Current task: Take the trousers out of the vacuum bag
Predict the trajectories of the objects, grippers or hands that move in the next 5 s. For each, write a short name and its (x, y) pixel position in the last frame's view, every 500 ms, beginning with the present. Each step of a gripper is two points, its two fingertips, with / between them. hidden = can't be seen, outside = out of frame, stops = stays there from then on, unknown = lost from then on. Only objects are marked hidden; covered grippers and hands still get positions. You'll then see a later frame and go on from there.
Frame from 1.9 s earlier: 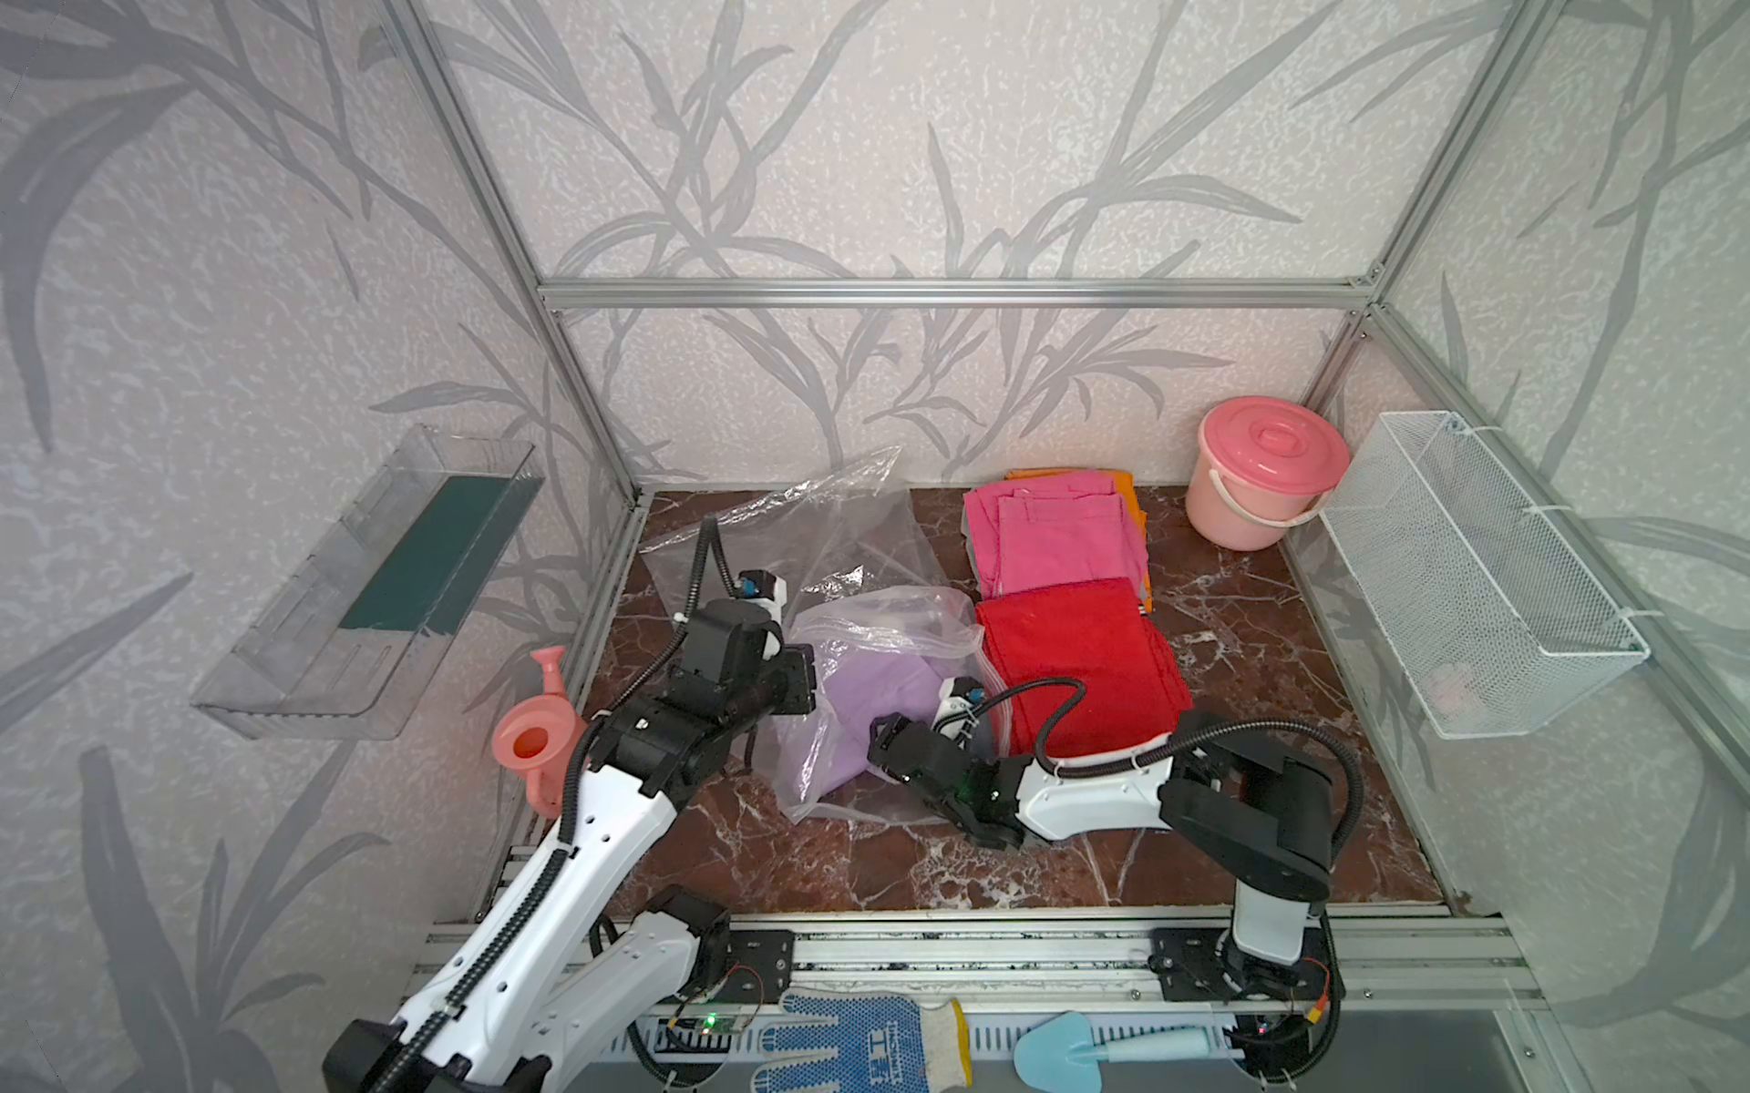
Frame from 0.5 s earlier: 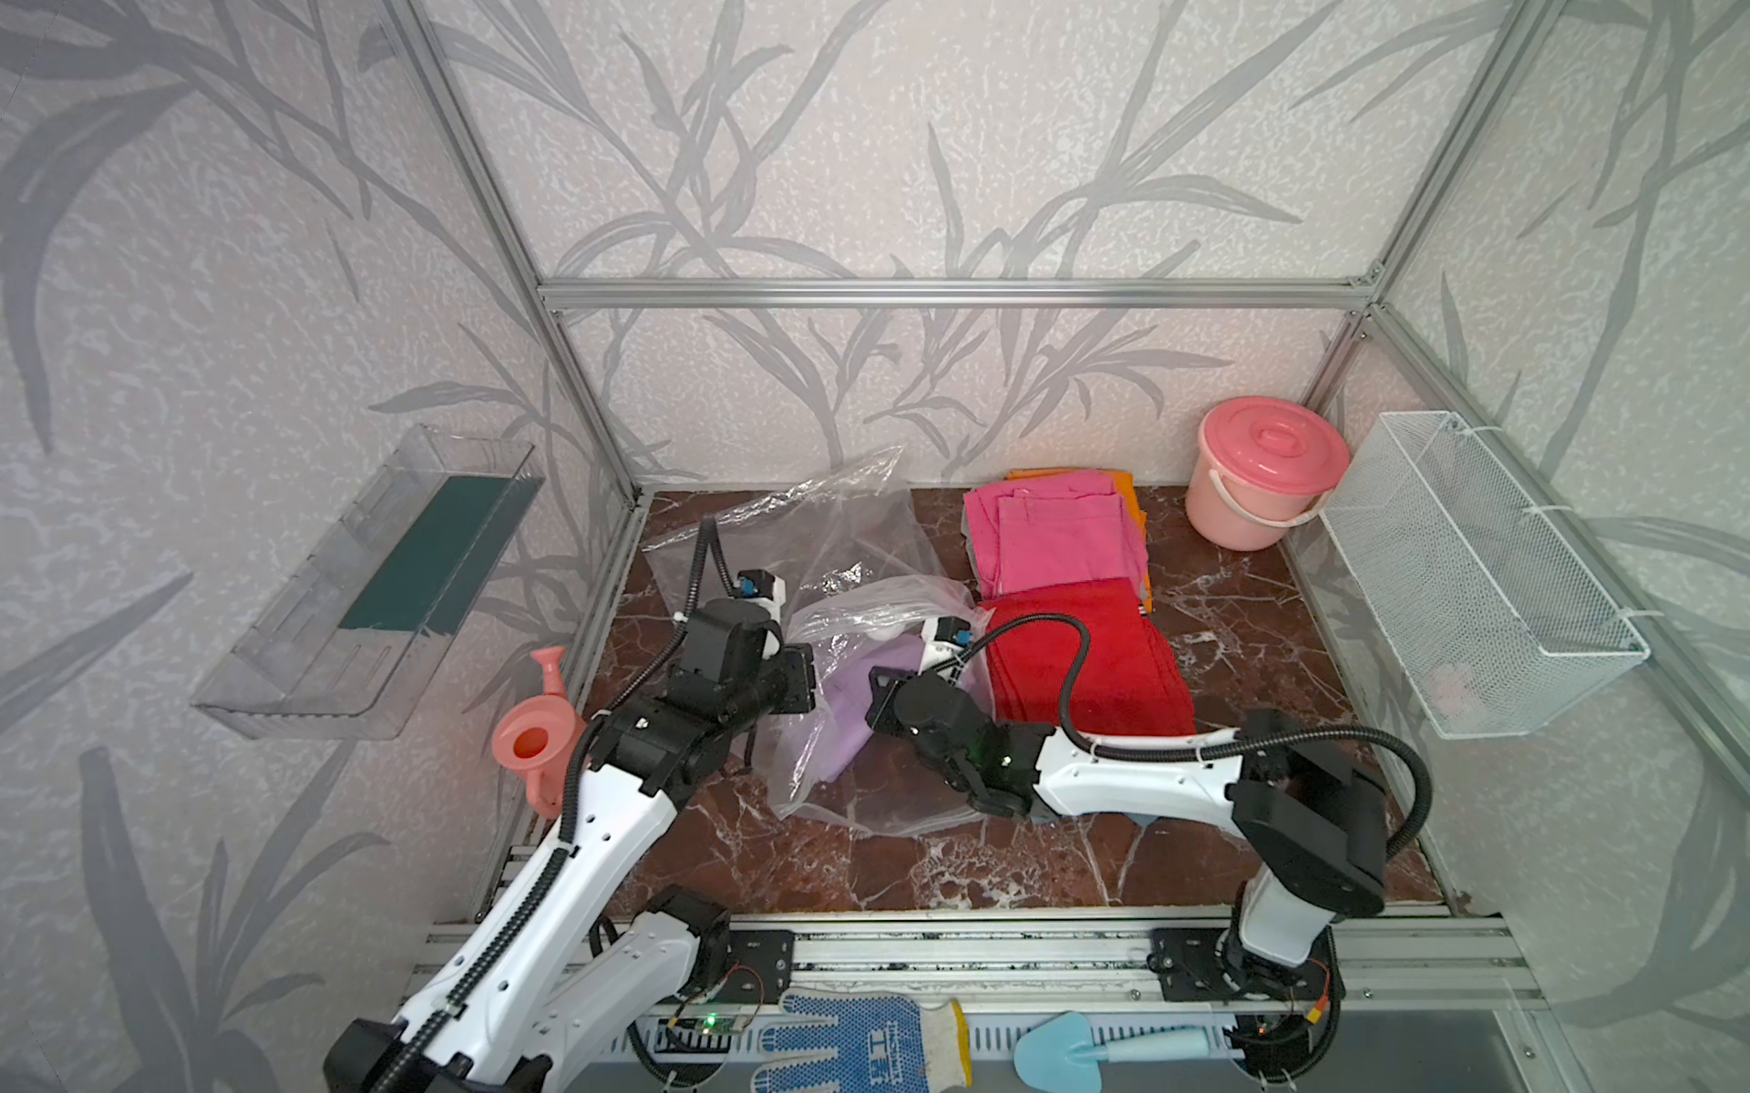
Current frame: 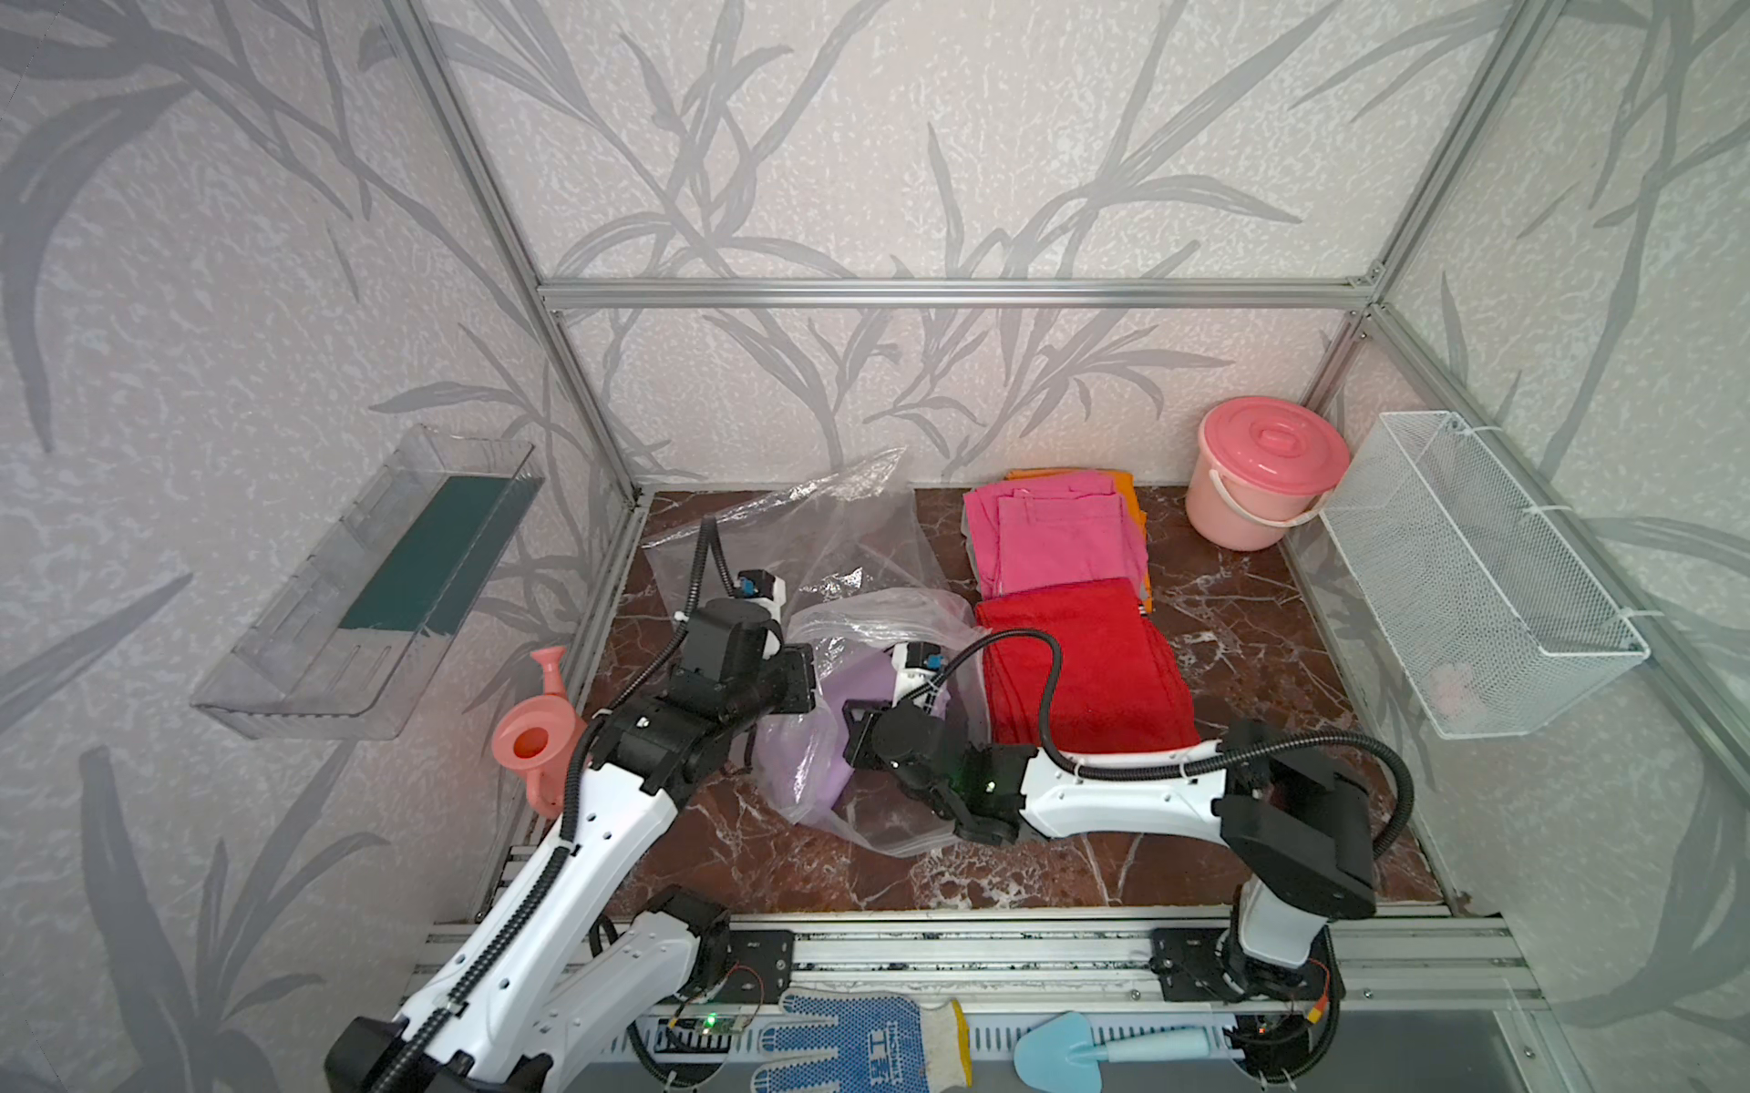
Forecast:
lilac trousers: (870, 716) (871, 718) (867, 727) (863, 739) (870, 743) (877, 747) (886, 749) (949, 662) (1011, 575) (1070, 550) (1064, 552)
robot's right gripper: (845, 706)/(851, 707) (885, 657)/(891, 658) (838, 727)/(844, 727) (870, 686)/(877, 685) (873, 706)/(880, 705) (915, 671)/(921, 670) (898, 702)/(904, 701) (925, 608)/(931, 606) (1025, 527)/(1030, 527) (1137, 506)/(1143, 508) (1092, 497)/(1098, 500)

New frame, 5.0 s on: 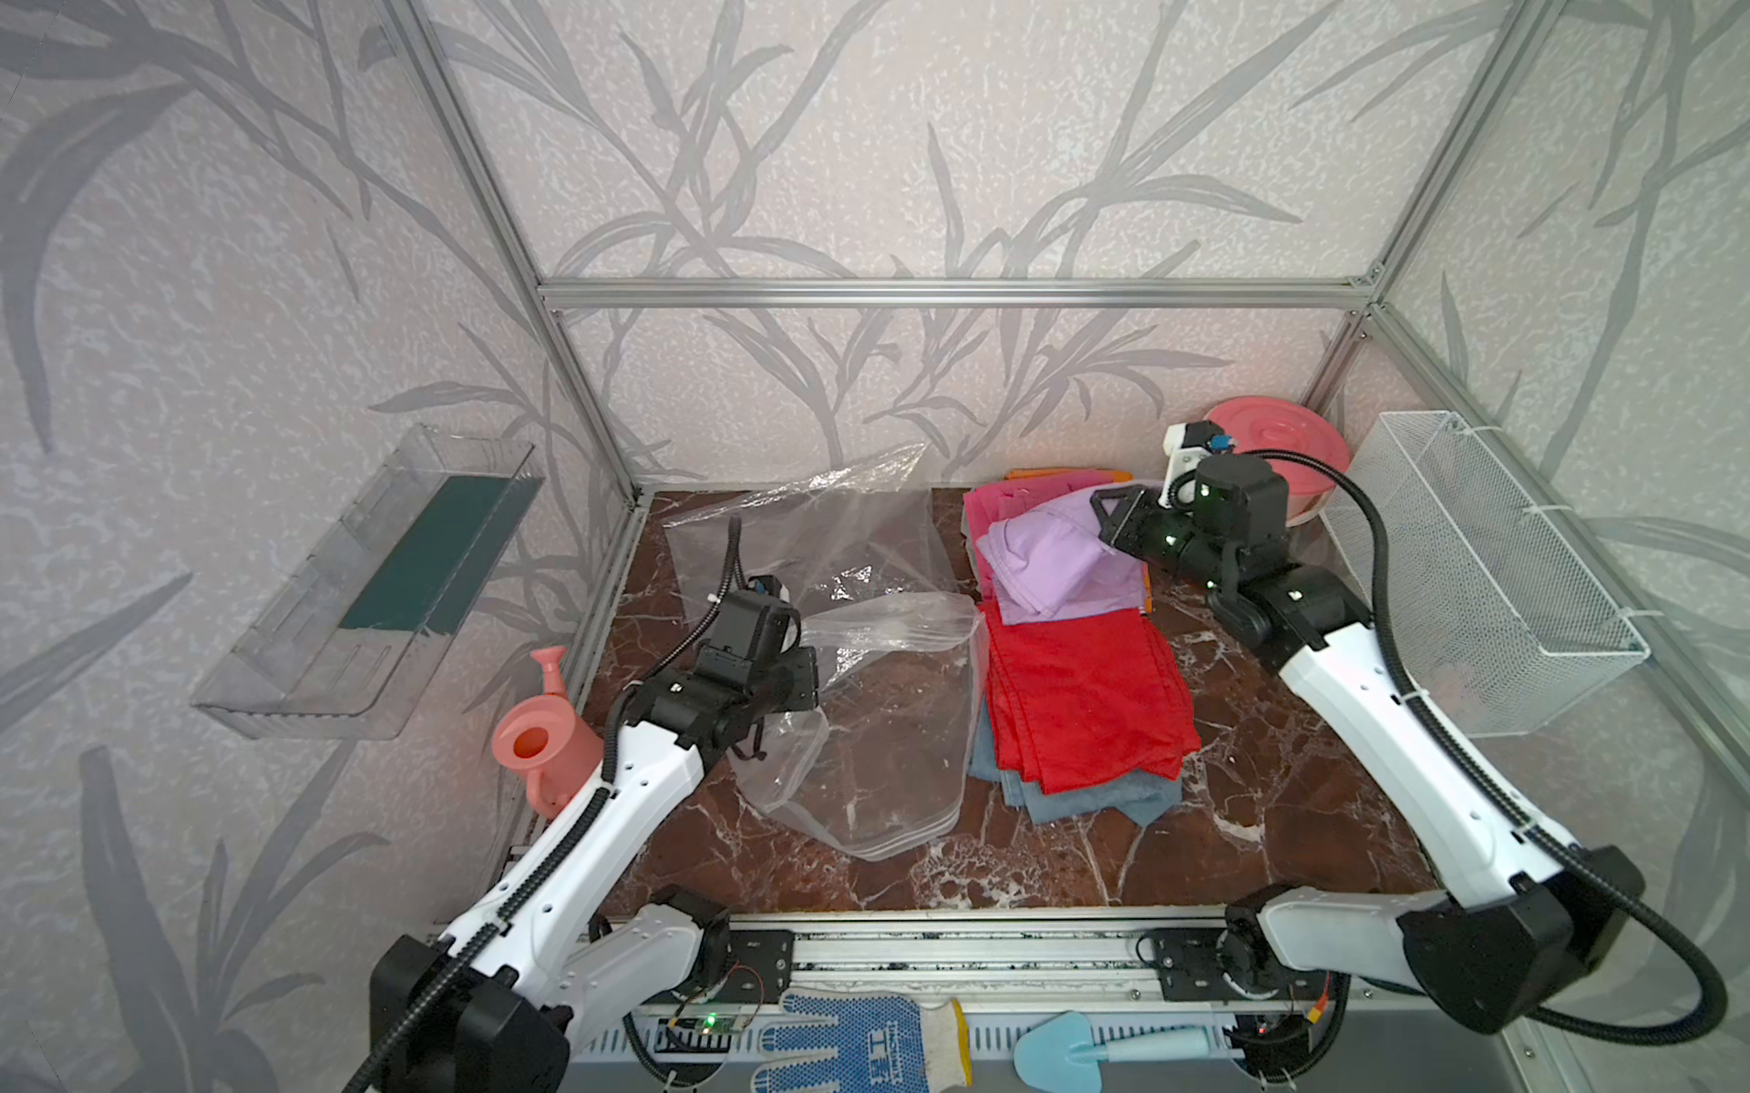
lilac trousers: (1064, 552) (1062, 605) (1076, 651) (1077, 658) stops
robot's left gripper: (798, 670)/(800, 670) (793, 667)/(795, 666) (792, 667)/(795, 666) (791, 665)/(793, 665) (791, 665)/(792, 665) (789, 665)/(791, 664) (788, 664)/(790, 664) (786, 664)/(788, 664) (785, 663)/(787, 663) (767, 657)/(769, 657) (744, 656)/(746, 655)
robot's right gripper: (1092, 497)/(1098, 500) (1090, 618)/(1095, 621) (1092, 702)/(1097, 706) (1112, 697)/(1157, 732) (1070, 614)/(1125, 631) (1068, 683)/(1115, 704) (1035, 618)/(1080, 634) (989, 638)/(1032, 652) (1042, 547)/(1084, 568) (1065, 554)/(1105, 578) (1034, 619)/(1074, 635)

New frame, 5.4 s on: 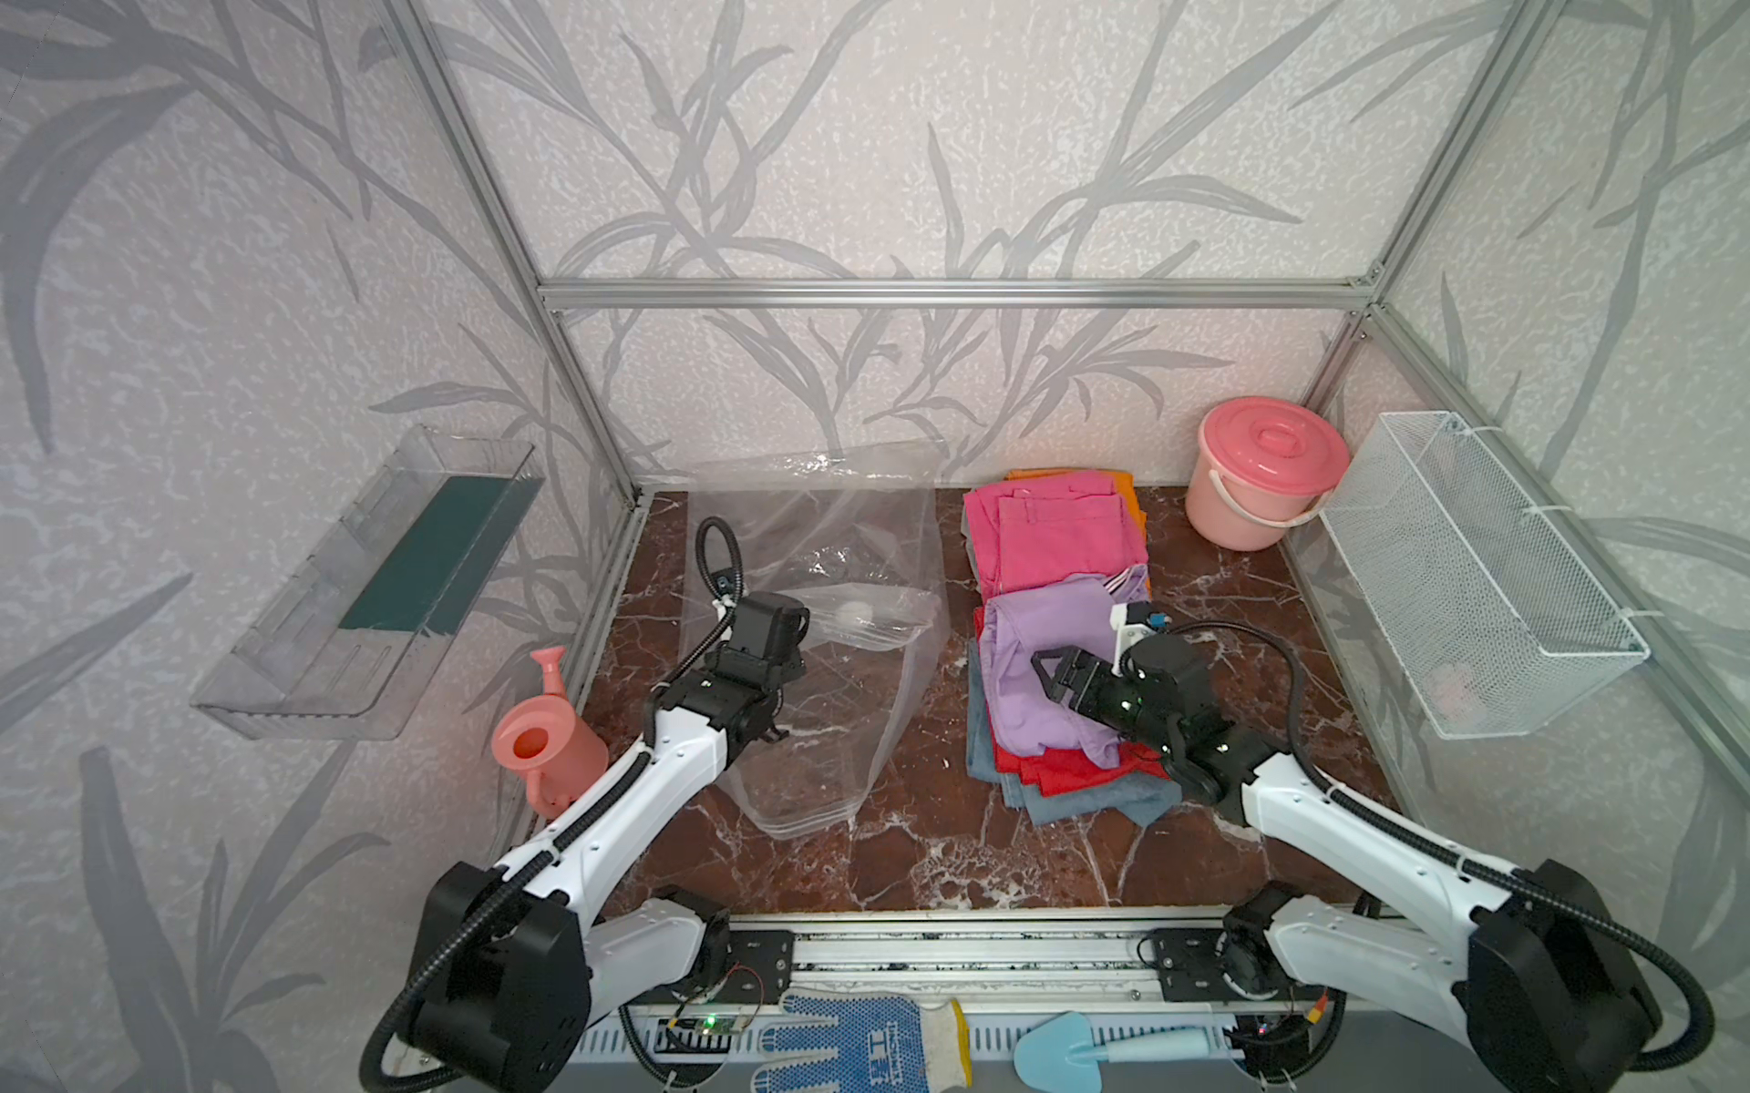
clear vacuum bag: (818, 631) (834, 631) (831, 634) (831, 640) (835, 654) (831, 656) stops
robot's left gripper: (757, 641)/(759, 640) (737, 627)/(808, 606) (702, 600)/(770, 563) (743, 604)/(794, 561) (798, 704)/(851, 667) (790, 732)/(843, 694) (780, 734)/(828, 691) (775, 734)/(822, 690) stops
robot's right gripper: (1034, 659)/(1075, 679) (1004, 593)/(1047, 608) (853, 560)/(898, 563) (874, 679)/(921, 680) (895, 697)/(942, 701) (857, 658)/(901, 655) (899, 774)/(929, 769) (897, 739)/(928, 734) (829, 730)/(860, 720) (851, 745)/(856, 743) (897, 805)/(900, 803)

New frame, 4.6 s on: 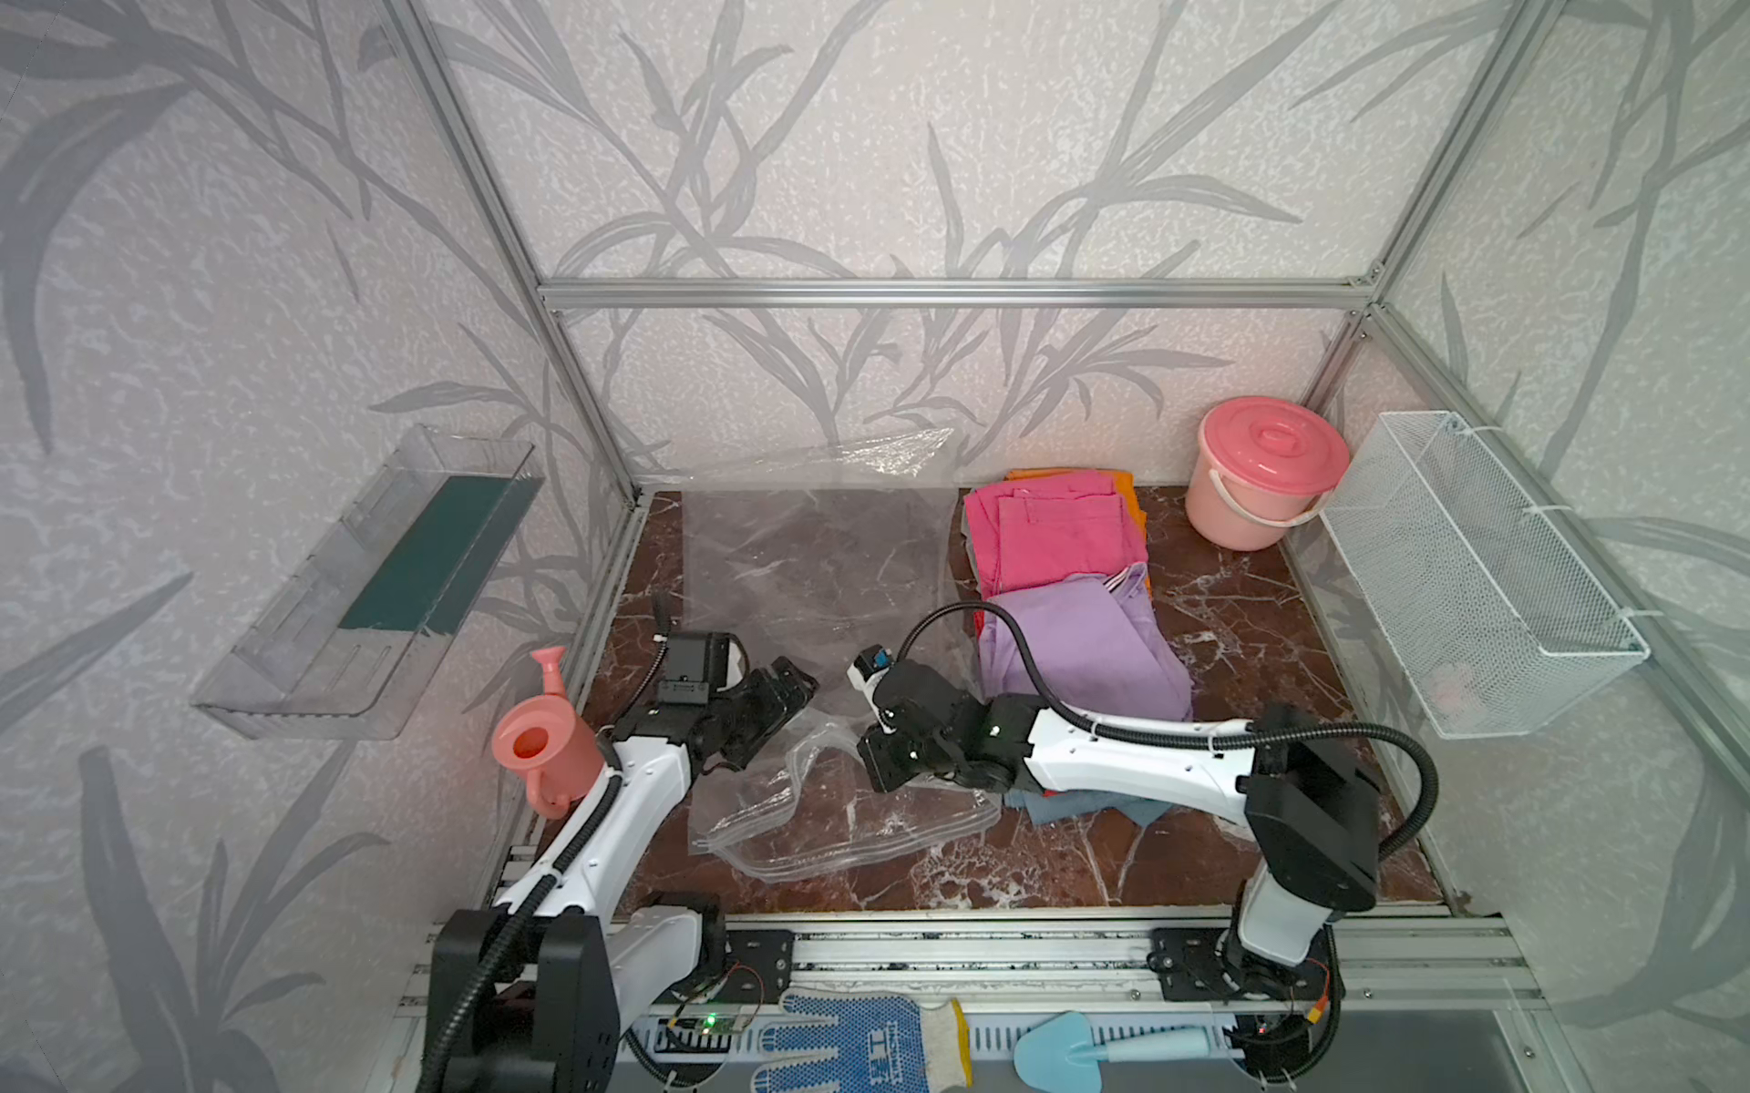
robot's left gripper: (771, 730)/(816, 685) (769, 733)/(813, 687) (767, 724)/(811, 677) (763, 721)/(806, 673) (764, 717)/(805, 668) (797, 700)/(843, 659) (836, 727)/(887, 692) (834, 789)/(888, 754) (815, 743)/(874, 715) (706, 654)/(780, 627) (645, 666)/(720, 629)
robot's right gripper: (858, 753)/(862, 751) (896, 808)/(901, 806) (859, 755)/(890, 738) (808, 756)/(831, 744) (833, 803)/(853, 794) (840, 791)/(878, 775) (911, 770)/(955, 764) (921, 770)/(961, 776) (911, 741)/(971, 735) (1026, 622)/(1095, 609) (1064, 650)/(1135, 635)

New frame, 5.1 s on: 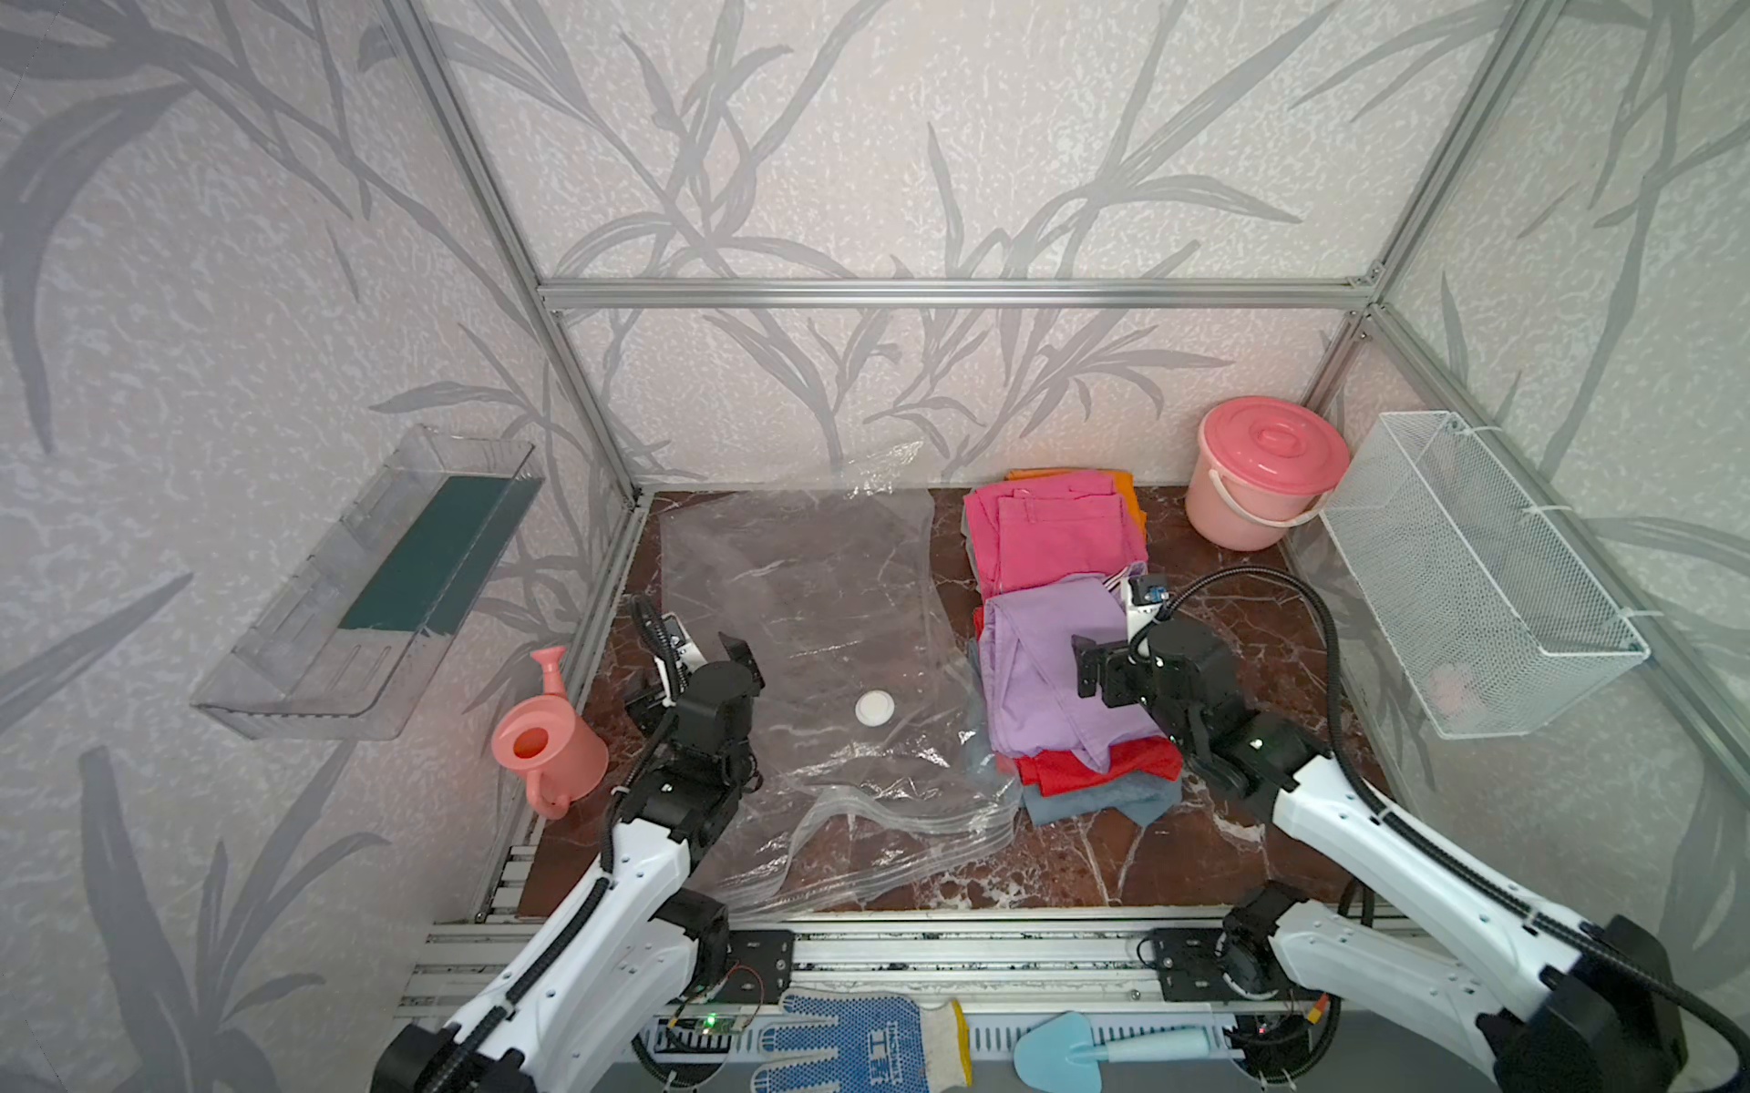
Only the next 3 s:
robot's left gripper: (646, 671)/(721, 637) (664, 681)/(736, 662) (673, 655)/(742, 638) stops
robot's right gripper: (1073, 642)/(1146, 629) (1112, 645)/(1181, 637) (1116, 634)/(1185, 626) stops

